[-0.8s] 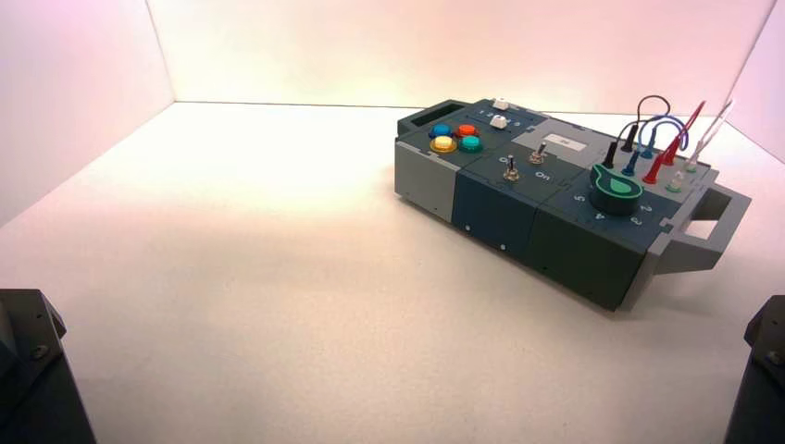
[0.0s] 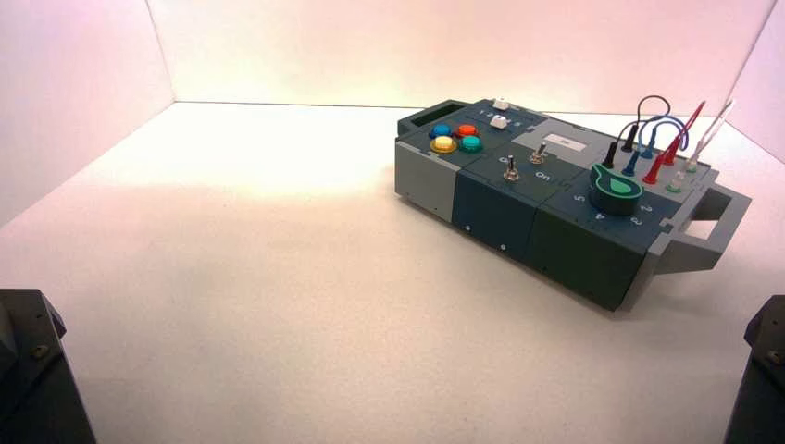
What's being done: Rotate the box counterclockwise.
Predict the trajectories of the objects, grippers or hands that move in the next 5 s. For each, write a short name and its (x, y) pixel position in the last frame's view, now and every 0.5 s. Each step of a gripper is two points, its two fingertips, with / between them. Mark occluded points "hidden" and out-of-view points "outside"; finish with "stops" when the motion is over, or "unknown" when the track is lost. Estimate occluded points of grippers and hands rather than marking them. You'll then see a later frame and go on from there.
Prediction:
robot's left gripper: outside outside outside (430, 22)/(430, 22) (443, 51)/(443, 51) (444, 58)/(444, 58) (461, 83)/(461, 83) (458, 89)/(458, 89) (457, 96)/(457, 96) stops
robot's right gripper: outside outside (751, 27)/(752, 28) (743, 70)/(744, 70) (728, 116)/(729, 117) (687, 149)/(688, 150) (654, 160)/(655, 161) (595, 189)/(596, 189) (580, 216)/(581, 216) (549, 240)/(550, 240) (571, 253)/(572, 253)

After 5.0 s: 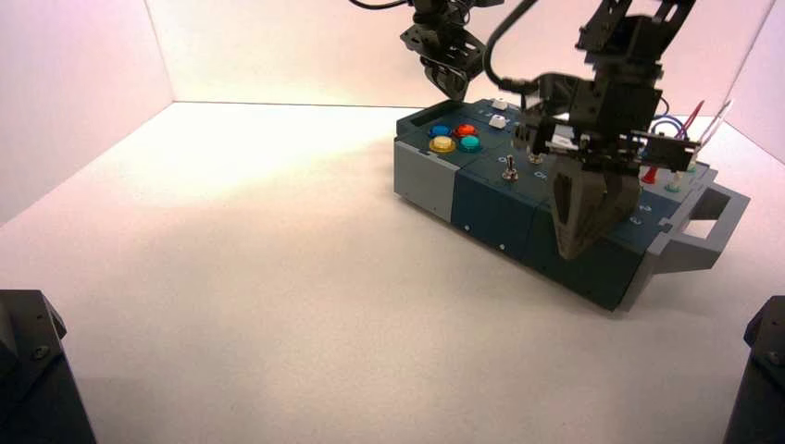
grey-blue control box with buttons and wires: (561, 193) (561, 190) (562, 187) (563, 184) (565, 183) (571, 179) (574, 176) (572, 171) (575, 166) (578, 160) (579, 158)
robot's left gripper: (457, 97)/(457, 97) (455, 98)/(455, 98) (450, 100)/(450, 100) (445, 102)/(445, 102) (443, 102)/(443, 102) (443, 106)/(443, 106) (442, 108)/(442, 108) (436, 110)/(436, 110) (434, 112)/(434, 112) stops
robot's right gripper: (571, 253)/(572, 253) (580, 260)/(580, 260) (587, 251)/(587, 251) (586, 245)/(586, 245) (598, 243)/(598, 243) (616, 238)/(616, 238) (628, 234)/(628, 234) (624, 226)/(624, 226) (641, 216)/(641, 216) (640, 193)/(641, 193) (648, 196)/(648, 196)

